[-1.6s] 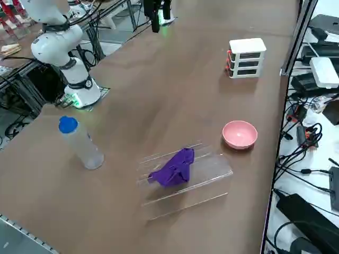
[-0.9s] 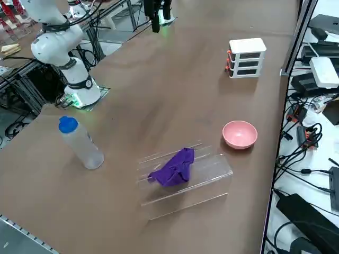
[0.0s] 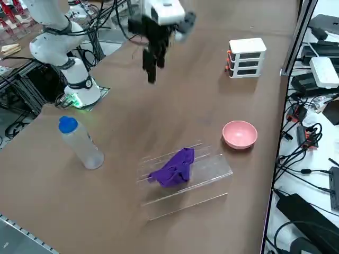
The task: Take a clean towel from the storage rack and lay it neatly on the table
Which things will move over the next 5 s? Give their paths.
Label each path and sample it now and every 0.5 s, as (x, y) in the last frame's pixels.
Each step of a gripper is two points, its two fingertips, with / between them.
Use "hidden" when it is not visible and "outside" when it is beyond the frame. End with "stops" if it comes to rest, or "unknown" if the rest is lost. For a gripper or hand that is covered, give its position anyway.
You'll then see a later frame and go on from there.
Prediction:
purple towel: (175, 169) (175, 169) (175, 169) (175, 169) (175, 169) (175, 169) (175, 168) (174, 167) (173, 161) (179, 124) (185, 87)
gripper: (151, 82)/(161, 67) (164, 134)/(168, 114) (166, 159)/(168, 136) (166, 168)/(168, 144) (169, 181)/(170, 156) (175, 190)/(174, 167) (178, 183)/(178, 178) (181, 176)/(181, 175) (175, 154)/(175, 152) (171, 107)/(172, 106) (189, 61)/(190, 60)

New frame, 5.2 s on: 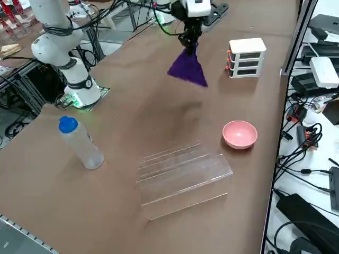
purple towel: (188, 69) (185, 69) (182, 69) (180, 75) (179, 88) (179, 98) (180, 103) (182, 106) (184, 108) stops
gripper: (190, 53)/(191, 53) (186, 54)/(187, 54) (184, 59)/(184, 59) (183, 51)/(184, 50) (178, 80)/(179, 80) (182, 100)/(185, 98) (187, 108)/(187, 108) (188, 117)/(195, 110) (184, 116)/(197, 103) (183, 113)/(196, 102) (189, 120)/(199, 111)

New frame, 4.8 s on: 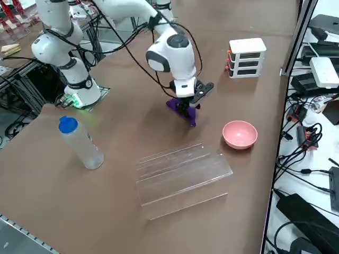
purple towel: (184, 108) (184, 108) (184, 108) (184, 108) (184, 108) (184, 106) (184, 104) (184, 102) (182, 99) stops
gripper: (187, 118)/(198, 108) (191, 119)/(198, 113) (191, 119)/(198, 113) (190, 120)/(196, 114) (192, 119)/(195, 116) (194, 113)/(194, 112) (187, 96)/(188, 96) (173, 77)/(173, 76) (165, 72)/(165, 71) (164, 73)/(168, 68) (173, 67)/(184, 57)

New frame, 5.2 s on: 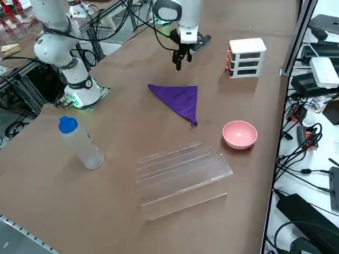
gripper: (178, 70)/(189, 62) (191, 77)/(201, 73) (193, 87)/(200, 85) (193, 88)/(199, 86) (193, 88)/(198, 87) (193, 89)/(198, 87) (194, 89)/(197, 88) (194, 89)/(196, 88) (193, 89)/(194, 89) stops

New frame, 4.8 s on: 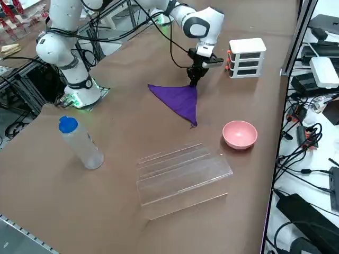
purple towel: (180, 101) (180, 101) (180, 101) (179, 101) (178, 101) (178, 101) (174, 103) (170, 105) (166, 107) stops
gripper: (193, 86)/(193, 86) (192, 87)/(193, 86) (192, 87)/(193, 86) (193, 87)/(193, 87) (182, 86)/(182, 86) (158, 92)/(159, 91) (140, 100)/(141, 100) (139, 103)/(139, 102) (140, 110)/(145, 108) (140, 106)/(153, 103) (159, 81)/(173, 75)

